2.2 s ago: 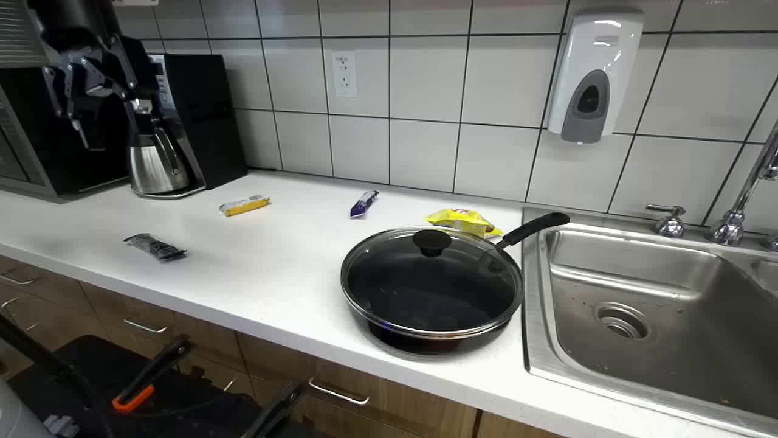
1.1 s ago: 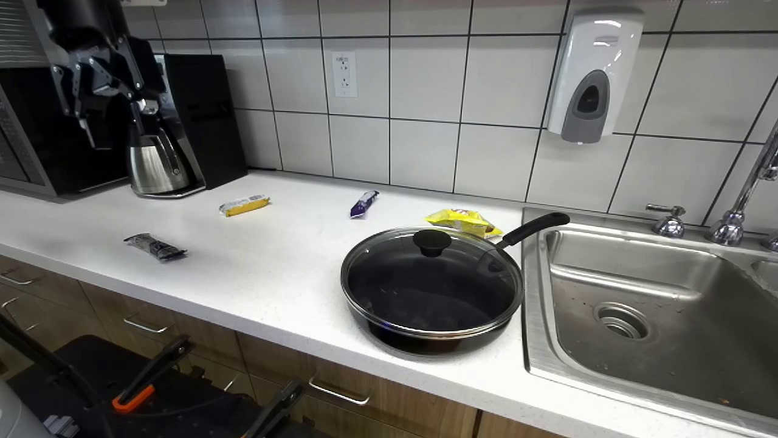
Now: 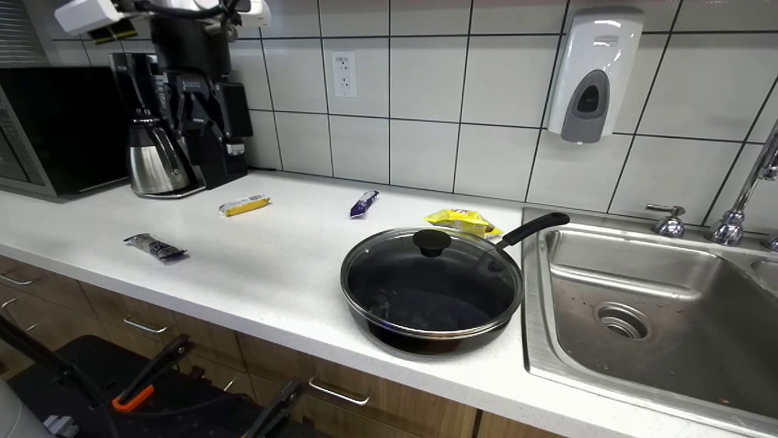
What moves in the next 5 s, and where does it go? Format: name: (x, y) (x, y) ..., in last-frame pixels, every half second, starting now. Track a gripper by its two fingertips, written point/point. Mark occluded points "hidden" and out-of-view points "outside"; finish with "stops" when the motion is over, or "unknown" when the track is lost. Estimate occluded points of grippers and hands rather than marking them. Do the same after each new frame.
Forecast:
gripper: (239, 172)/(202, 165) (301, 192)/(268, 177) (348, 210)/(311, 191) (349, 210)/(312, 191) (349, 210)/(312, 191) (349, 210)/(312, 191) (383, 197)/(344, 178) (424, 205)/(381, 184) (439, 217)/(394, 198) (448, 236)/(404, 217) (452, 245)/(408, 226)

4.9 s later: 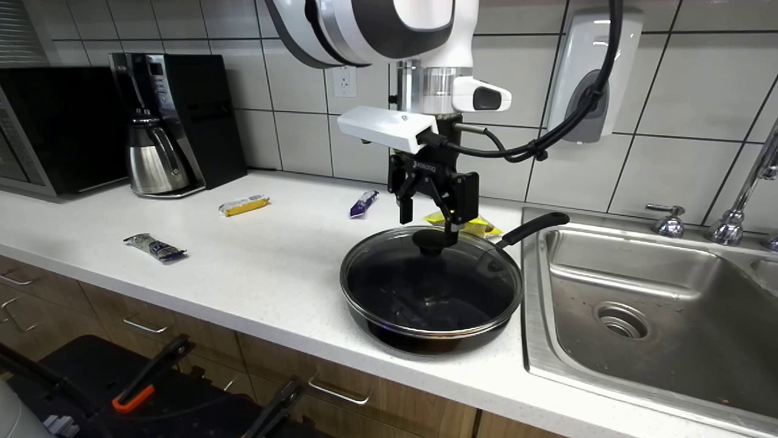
glass lid with black knob: (432, 280) (432, 280) (432, 280) (432, 280) (426, 264) (400, 235) (361, 223) (320, 218) (290, 222) (276, 229) (280, 236)
gripper: (451, 244)/(407, 225) (453, 248)/(409, 230) (455, 255)/(410, 237) (449, 257)/(419, 244) (445, 241)/(414, 231) (418, 210)/(386, 203) (382, 200)/(352, 196) (333, 191)/(302, 189) (301, 193)/(271, 193) (294, 208)/(265, 207) (298, 216)/(270, 216)

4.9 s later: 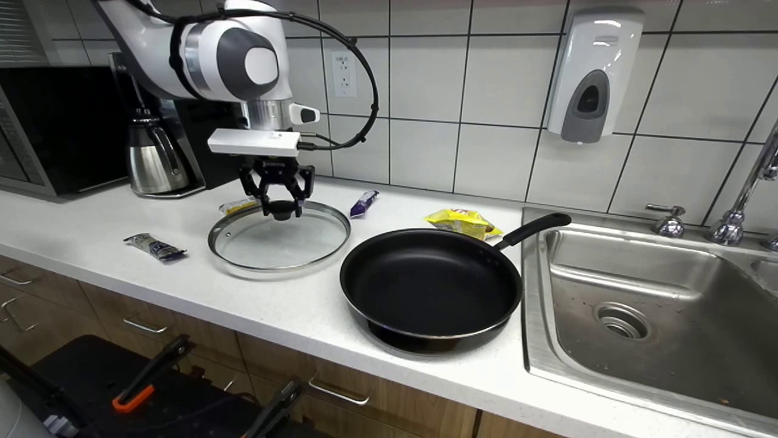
gripper: (298, 215)/(269, 215) (299, 219)/(271, 219) (299, 218)/(270, 218) (305, 208)/(264, 208) (306, 206)/(265, 206) (306, 207)/(265, 206) (306, 207)/(265, 206) (310, 207)/(270, 207) (339, 206)/(299, 207) (366, 203)/(329, 203) (375, 206)/(341, 206)

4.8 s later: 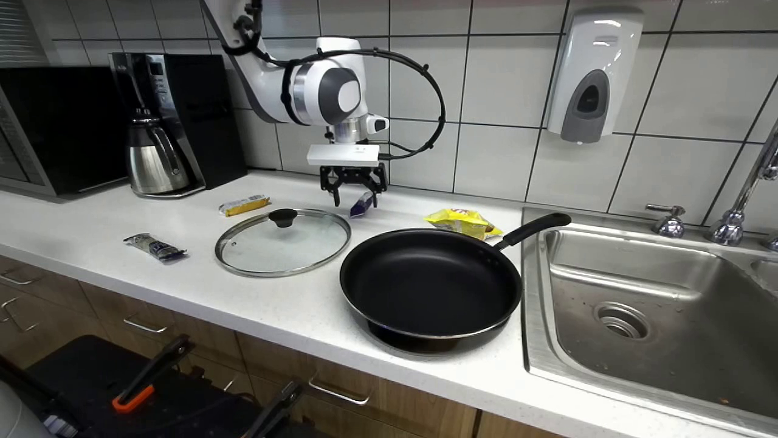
purple snack bar: (363, 203) (363, 203) (363, 203) (362, 203) (363, 202) (365, 197) (364, 192) (364, 187) (374, 186) (384, 198) (393, 209)
gripper: (374, 206)/(339, 206) (375, 204)/(341, 204) (377, 204)/(344, 205) (373, 205)/(352, 206) (366, 204)/(362, 204) (366, 200)/(363, 200) (369, 193)/(366, 194) (364, 190)/(361, 191) (375, 188)/(372, 189) (376, 194)/(372, 195) (393, 212)/(389, 211)

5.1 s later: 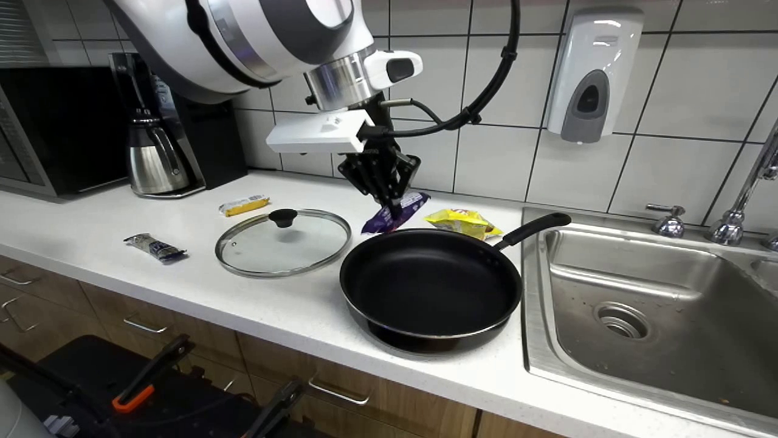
purple snack bar: (396, 213) (418, 239) (436, 270) (453, 301) (458, 315) stops
gripper: (397, 215)/(392, 215) (420, 240)/(415, 238) (438, 271)/(433, 269) (459, 284)/(454, 281) (477, 284)/(448, 267) (461, 242)/(415, 225) (393, 203)/(351, 193) (356, 189)/(313, 181) (358, 191)/(315, 182) (358, 191)/(315, 183) (351, 190)/(309, 185)

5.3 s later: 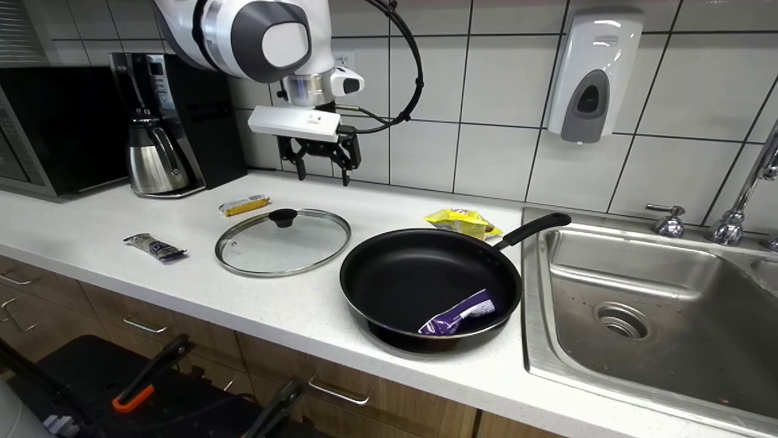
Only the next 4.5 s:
gripper: (345, 183)/(304, 179) (325, 173)/(286, 172) (298, 165)/(260, 165) (285, 174)/(247, 172) (284, 187)/(247, 185) (281, 186)/(246, 185) (281, 186)/(246, 185) (269, 181)/(234, 188) (263, 186)/(230, 194) (261, 187)/(233, 198)

